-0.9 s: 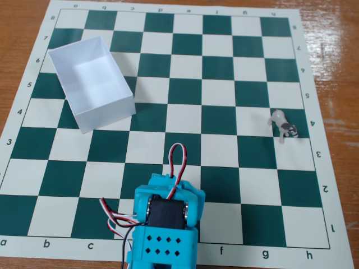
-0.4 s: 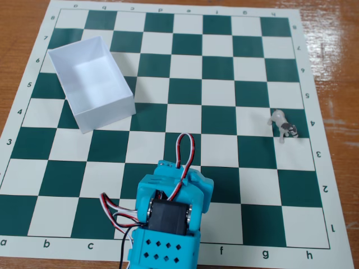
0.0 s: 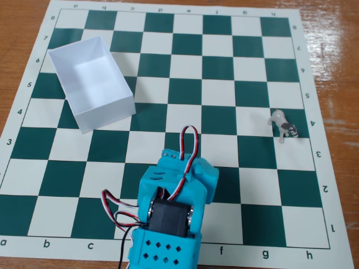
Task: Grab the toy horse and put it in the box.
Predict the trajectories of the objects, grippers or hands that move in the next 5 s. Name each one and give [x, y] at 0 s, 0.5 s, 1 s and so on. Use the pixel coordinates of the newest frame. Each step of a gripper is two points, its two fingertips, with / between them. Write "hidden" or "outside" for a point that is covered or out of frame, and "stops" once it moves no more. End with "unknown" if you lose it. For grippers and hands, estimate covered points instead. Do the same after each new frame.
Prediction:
small grey toy horse: [283, 125] [283, 125] [283, 125] [283, 125] [283, 125] [283, 125] [283, 125] [283, 125] [284, 122] [271, 113] hidden
gripper: outside [176, 240]/[175, 242] [193, 213]/[192, 215] [225, 194]/[222, 198] [236, 181]/[233, 187] [245, 170]/[240, 185] [244, 174]/[239, 191] [247, 174]/[242, 188] [243, 173]/[242, 176] [231, 169]/[230, 172] [185, 156]/[185, 160]

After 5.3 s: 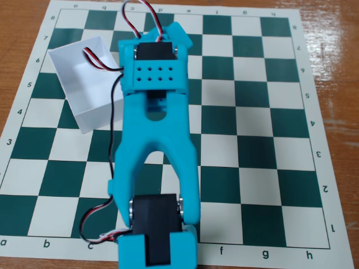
gripper: [159, 138]/[160, 142] [106, 103]/[107, 107] [95, 105]/[96, 109] [103, 125]/[105, 131] [117, 131]/[120, 141] [119, 109]/[122, 119] [148, 159]/[148, 159] [175, 224]/[175, 224] outside outside outside

